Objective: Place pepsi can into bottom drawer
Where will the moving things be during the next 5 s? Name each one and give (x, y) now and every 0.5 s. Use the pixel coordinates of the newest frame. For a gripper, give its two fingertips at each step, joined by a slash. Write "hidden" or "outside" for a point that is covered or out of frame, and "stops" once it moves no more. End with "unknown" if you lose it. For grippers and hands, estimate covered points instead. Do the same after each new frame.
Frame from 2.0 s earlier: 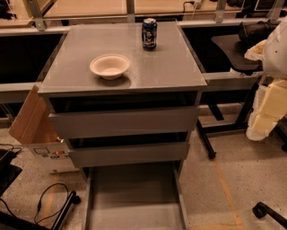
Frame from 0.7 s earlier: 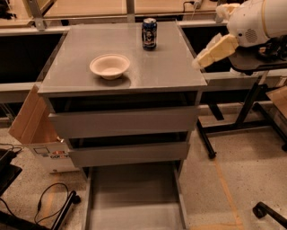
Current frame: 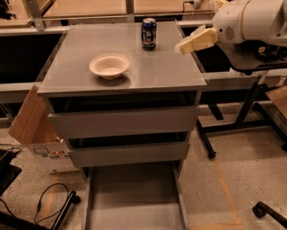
blue pepsi can: (149, 34) (149, 34) (149, 34) (149, 34) (149, 34) (149, 34) (149, 34) (149, 34) (148, 34) (145, 33) (145, 31)
robot gripper: (177, 49)/(210, 3) (170, 46)/(205, 3) (156, 34)/(195, 2) (145, 22)/(183, 4) (139, 19)/(175, 7) (136, 22)/(168, 11) (132, 28)/(161, 18) (130, 30)/(155, 21) (133, 30)/(152, 24) (136, 29)/(148, 25) (135, 26)/(148, 22)

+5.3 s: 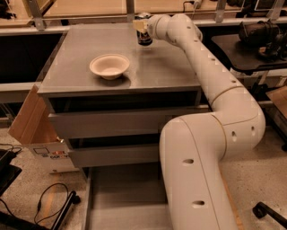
blue pepsi can: (144, 29) (151, 20) (164, 32) (184, 57) (214, 88) (208, 94) (200, 112) (188, 136) (181, 154) (167, 160) (153, 167)
robot gripper: (134, 24)/(147, 20) (140, 14)/(154, 8) (152, 28)/(168, 19) (173, 56)/(191, 43) (204, 87)/(224, 73) (198, 93)/(217, 80) (190, 113)/(207, 98) (178, 137)/(193, 123) (173, 156)/(186, 142) (159, 163)/(172, 149) (146, 170)/(157, 155)

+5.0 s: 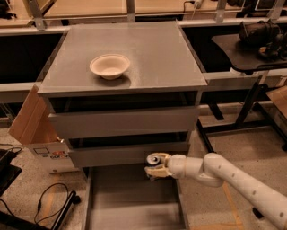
blue pepsi can: (153, 167) (139, 180) (129, 191) (126, 202) (125, 206) (124, 205) (124, 205) (121, 210) (113, 222) stops
robot gripper: (146, 170)/(157, 155) (131, 183)/(142, 168) (122, 194)/(133, 180) (119, 205)/(129, 191) (117, 208)/(128, 195) (117, 207)/(128, 194) (116, 207)/(127, 194) (116, 210)/(127, 192) (118, 220)/(128, 187) (119, 222)/(128, 187) (121, 225)/(128, 188)

